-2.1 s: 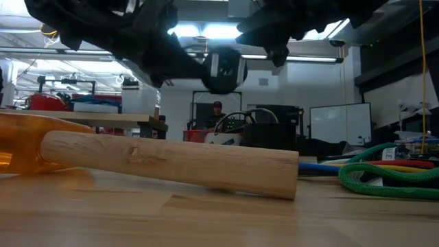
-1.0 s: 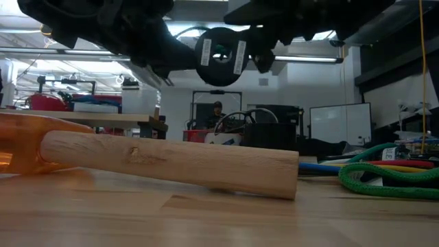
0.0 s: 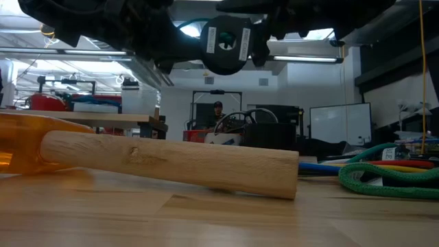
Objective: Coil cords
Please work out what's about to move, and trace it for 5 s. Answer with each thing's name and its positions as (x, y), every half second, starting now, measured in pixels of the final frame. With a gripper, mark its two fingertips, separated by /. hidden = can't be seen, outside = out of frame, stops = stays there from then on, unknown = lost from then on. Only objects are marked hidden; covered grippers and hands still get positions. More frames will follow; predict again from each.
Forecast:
black spool with white labels: (226, 45) (226, 47) (226, 51) (226, 51) (225, 57) (220, 73) (214, 88) (220, 76) (226, 62) (222, 69) (208, 89)
green cord: (215, 36) (220, 41) (225, 46) (231, 47) (236, 51) (236, 59) (237, 67) (233, 57) (230, 49) (236, 68) (247, 91)
robot's left gripper: (210, 54)/(210, 54) (210, 54)/(210, 54) (209, 58)/(209, 58) (209, 58)/(209, 58) (211, 57)/(211, 57) (211, 60)/(211, 60) (203, 80)/(203, 80) (208, 75)/(208, 75) (213, 59)/(213, 59) (211, 62)/(211, 62) (199, 90)/(199, 90)
robot's right gripper: (215, 13)/(213, 37) (195, 19)/(196, 42) (193, 25)/(194, 27) (215, 29)/(215, 29) (264, 43)/(263, 43) (299, 57)/(298, 58) (275, 37)/(275, 37) outside outside (209, 2)/(209, 3) (290, 92)/(290, 93)

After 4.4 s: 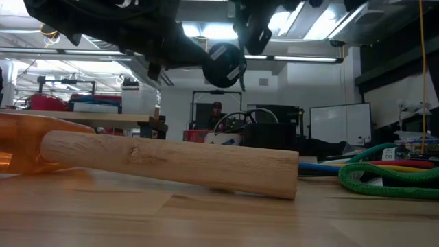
black spool with white labels: (224, 65) (211, 85) (197, 104) (195, 109) (207, 85) (210, 50) (205, 54) (198, 64) (190, 83) (184, 84) (178, 86)
green cord: (233, 63) (245, 86) (257, 110) (250, 104) (230, 64) (259, 52) (256, 40) (244, 33) (218, 32) (239, 51) (260, 70)
robot's left gripper: (211, 62)/(211, 62) (204, 79)/(204, 79) (182, 109)/(182, 109) (183, 105)/(183, 105) (198, 77)/(198, 77) (202, 39)/(202, 39) (195, 48)/(195, 48) (184, 73)/(184, 73) (180, 76)/(180, 76) (183, 49)/(183, 49) (196, 44)/(196, 44)
robot's right gripper: outside (281, 84)/(281, 85) (304, 116)/(304, 117) (273, 28)/(273, 28) outside outside outside outside outside outside outside

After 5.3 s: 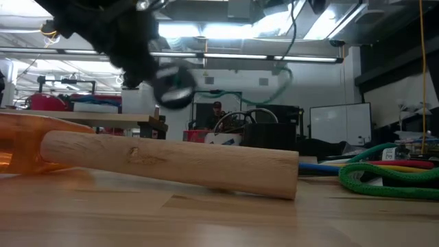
black spool with white labels: (174, 86) (163, 89) (161, 86) (193, 66) (187, 27) (170, 8) (146, 1) hidden hidden (188, 21) (193, 29)
green cord: (272, 81) (245, 66) (232, 63) (278, 113) (296, 79) (232, 117) (214, 101) (214, 97) (207, 97) (199, 99) (197, 97)
robot's left gripper: (166, 84)/(166, 84) (148, 103)/(148, 103) (149, 73)/(149, 73) (184, 59)/(184, 59) (181, 27)/(181, 27) (164, 8)/(164, 8) outside outside outside (182, 26)/(182, 26) (190, 32)/(190, 32)
robot's right gripper: outside outside outside (289, 11)/(289, 11) outside outside outside outside outside (231, 5)/(229, 16) (219, 3)/(216, 14)

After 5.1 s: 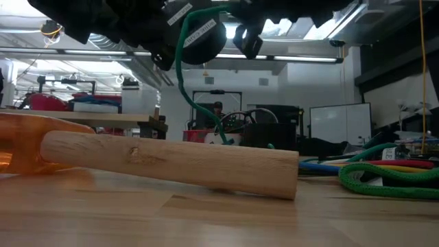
black spool with white labels: (194, 30) (196, 27) (202, 17) (207, 9) (211, 3) hidden hidden hidden hidden hidden hidden
green cord: (196, 96) (199, 96) (210, 94) (218, 92) (225, 91) (226, 92) (235, 93) (247, 93) (260, 93) (257, 93) (246, 95)
robot's left gripper: (191, 34)/(191, 34) (193, 29)/(193, 29) (196, 26)/(196, 26) (199, 15)/(199, 15) (203, 0)/outside outside outside outside outside outside outside
robot's right gripper: outside/(215, 8) (213, 8)/(211, 18) (214, 11)/(213, 21) (214, 16)/(213, 18) (213, 12)/(213, 13) outside outside outside outside outside outside

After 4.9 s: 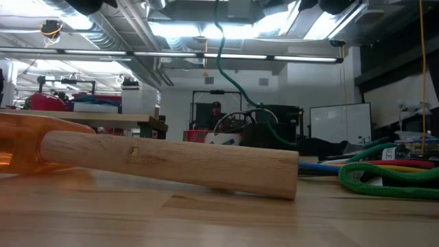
black spool with white labels: hidden hidden hidden hidden hidden hidden (211, 3) (211, 3) (208, 2) (204, 4) (201, 6)
green cord: (246, 95) (245, 95) (246, 94) (241, 95) (226, 100) (200, 104) (183, 110) (184, 108) (181, 105) (171, 106) (165, 106)
robot's left gripper: outside outside outside outside outside outside (216, 21)/(216, 21) (217, 17)/(217, 17) (212, 22)/(212, 22) (204, 31)/(204, 31) (201, 36)/(201, 36)
robot's right gripper: outside outside outside outside outside outside outside outside outside outside/(232, 9) outside/(227, 2)

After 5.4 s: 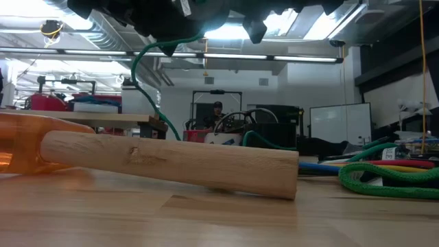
black spool with white labels: (201, 6) (201, 5) (201, 3) (200, 2) (197, 3) (201, 2) (194, 1) (192, 0) hidden hidden hidden
green cord: (165, 106) (165, 106) (165, 105) (165, 104) (165, 104) (166, 103) (190, 103) (239, 95) (239, 95) (236, 97) (237, 98)
robot's left gripper: (202, 34)/(202, 34) (206, 26)/(206, 26) (198, 33)/(198, 33) (205, 26)/(205, 26) (204, 29)/(204, 29) (204, 28)/(204, 28) (210, 24)/(208, 21) (218, 12)/(217, 5) outside (256, 17)/(259, 10) (257, 14)/(259, 6)
robot's right gripper: outside/(221, 3) outside/(219, 1) outside/(220, 0) outside/(217, 6) outside/(207, 5) outside/(209, 0) outside outside outside outside outside

